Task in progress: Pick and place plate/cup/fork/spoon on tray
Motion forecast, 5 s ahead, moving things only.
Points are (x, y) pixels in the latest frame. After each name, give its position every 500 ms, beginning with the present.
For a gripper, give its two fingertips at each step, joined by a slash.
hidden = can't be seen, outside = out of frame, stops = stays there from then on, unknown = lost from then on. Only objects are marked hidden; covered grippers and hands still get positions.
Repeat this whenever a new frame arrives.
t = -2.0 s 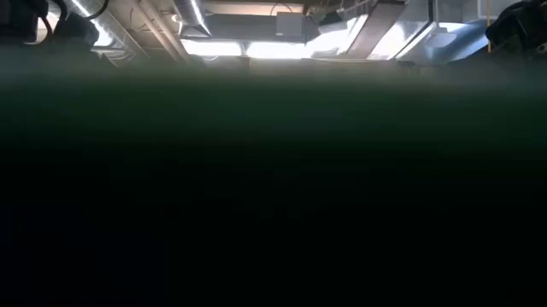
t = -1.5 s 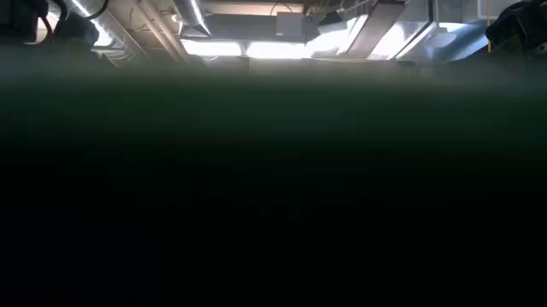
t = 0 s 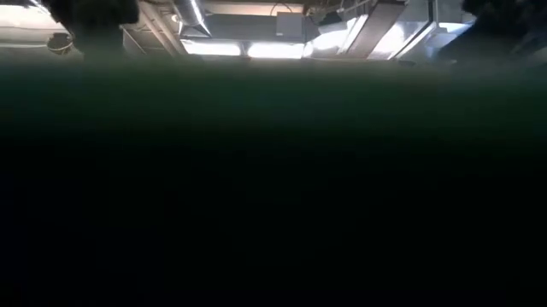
robot's left gripper: (138, 85)/(138, 85) (117, 109)/(117, 109) (119, 110)/(119, 110) (136, 152)/(136, 152) (180, 185)/(180, 185) (190, 195)/(190, 195) (211, 186)/(211, 186) (205, 196)/(205, 196) (226, 197)/(226, 197) (227, 200)/(227, 200) (231, 192)/(231, 192)
robot's right gripper: (436, 63)/(435, 64) (377, 51)/(377, 53) (330, 64)/(331, 65) (316, 55)/(317, 56) stops

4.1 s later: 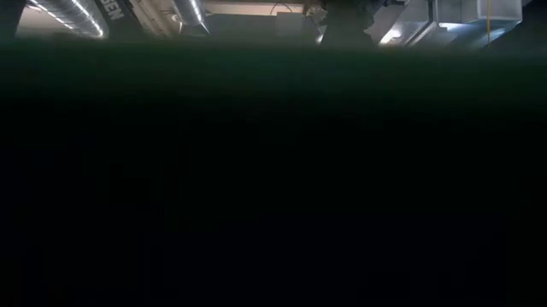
green tray: (273, 176) (273, 176) (273, 176) (273, 176) (273, 176) (273, 176) (273, 176) (273, 176) (273, 184) (273, 205) (273, 226)
robot's left gripper: (227, 198)/(227, 198) (227, 201)/(227, 201) (236, 177)/(236, 177) (208, 148)/(208, 148) (203, 131)/(203, 131) stops
robot's right gripper: (317, 56)/(317, 58) (317, 57)/(317, 58) (316, 55)/(317, 56) (319, 137)/(320, 137) (325, 198)/(325, 198) (341, 204)/(342, 204) (356, 206)/(357, 205) (345, 200)/(346, 200) (316, 199)/(317, 198) (333, 208)/(334, 208) (317, 154)/(318, 154)

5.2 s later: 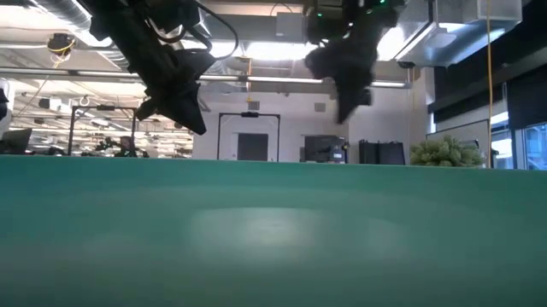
metal spoon: hidden hidden hidden hidden hidden hidden hidden (435, 148) (365, 123) (313, 147) hidden
robot's right gripper: (341, 123)/(342, 124) (399, 105)/(399, 108) (446, 162)/(443, 168) (429, 194)/(426, 198) (427, 202)/(424, 205) (427, 213)/(426, 214) (446, 198)/(446, 198) (423, 133)/(423, 133) (354, 110)/(354, 110) (304, 141)/(304, 141) (298, 164)/(298, 164)

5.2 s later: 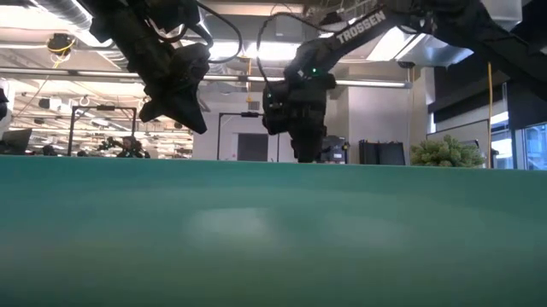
robot's right gripper: (297, 172)/(297, 172) (292, 185)/(292, 185) (292, 189)/(292, 189) (297, 187)/(298, 188) (296, 186)/(297, 187) (296, 186)/(297, 187) (297, 186)/(298, 188) (303, 168)/(303, 170) (348, 76)/(346, 80) outside outside

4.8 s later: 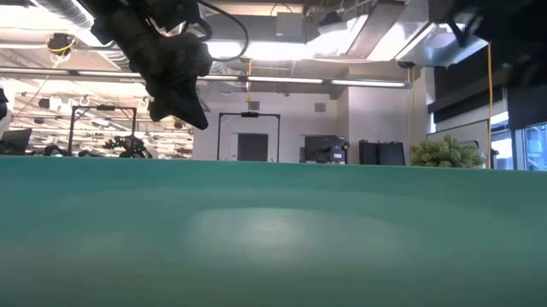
robot's right gripper: outside outside outside outside outside outside outside outside outside outside (488, 67)/(488, 67)

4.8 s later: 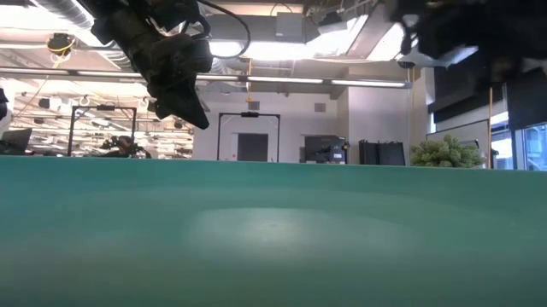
metal fork: (523, 85) (414, 99) hidden hidden hidden hidden hidden hidden hidden hidden hidden
robot's left gripper: (205, 126)/(205, 126) (205, 125)/(205, 125) (205, 125)/(205, 125) (205, 125)/(205, 125) (213, 121)/(213, 121) stops
robot's right gripper: outside (401, 91)/(401, 91) (351, 122)/(351, 122) (346, 154)/(346, 154) (332, 171)/(332, 171) (328, 187)/(328, 187) (326, 190)/(326, 190) (332, 191)/(331, 192) (319, 177)/(318, 178) stops

